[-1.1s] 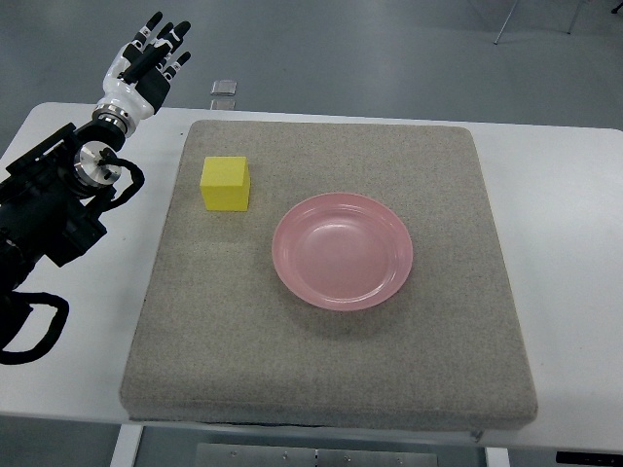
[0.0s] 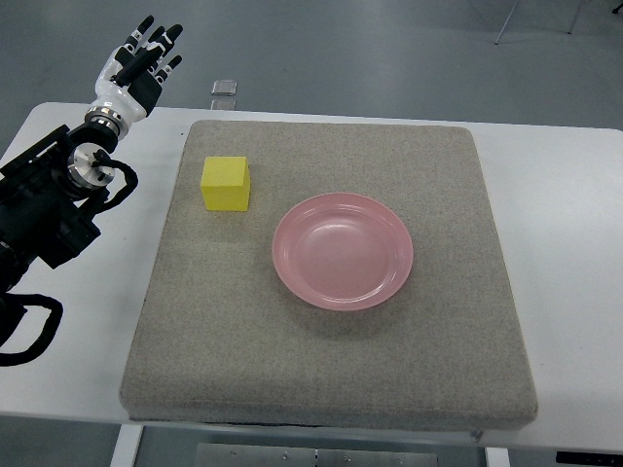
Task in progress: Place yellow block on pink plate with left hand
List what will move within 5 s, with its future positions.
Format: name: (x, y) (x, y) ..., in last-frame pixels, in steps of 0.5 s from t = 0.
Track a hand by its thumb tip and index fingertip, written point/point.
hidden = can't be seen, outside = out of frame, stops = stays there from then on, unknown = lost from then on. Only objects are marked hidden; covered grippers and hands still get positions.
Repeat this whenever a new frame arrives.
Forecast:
yellow block: (225, 183) (225, 183) (225, 183) (225, 183) (225, 183) (224, 185) (222, 187) (221, 189) (218, 184) (226, 159) (265, 186)
black and white robot hand: (179, 26)/(151, 17) (201, 44)/(177, 20) (233, 73)/(213, 26) (242, 129)/(251, 65) (223, 164)/(259, 100) (218, 179)/(256, 125) (217, 191)/(252, 149) (217, 203)/(249, 173) (221, 197)/(244, 173) (228, 173)/(250, 147) (265, 200)/(291, 176)

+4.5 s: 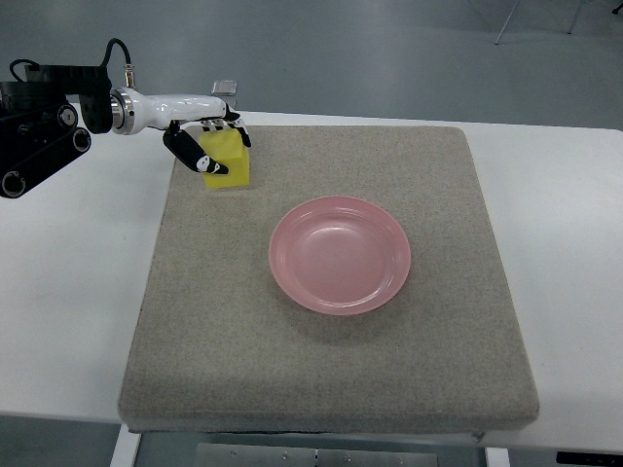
yellow block: (225, 159) (264, 185) (303, 211) (342, 237) (338, 247) stops
black and white robot hand: (227, 172)/(249, 146) (264, 199)/(290, 175) (301, 226)/(330, 204) (338, 253)/(370, 234) (331, 264)/(371, 240) (314, 259)/(382, 210) (280, 205)/(337, 147) (248, 134)/(274, 57) (223, 82)/(206, 17) (212, 61)/(180, 19) (196, 42)/(160, 15)

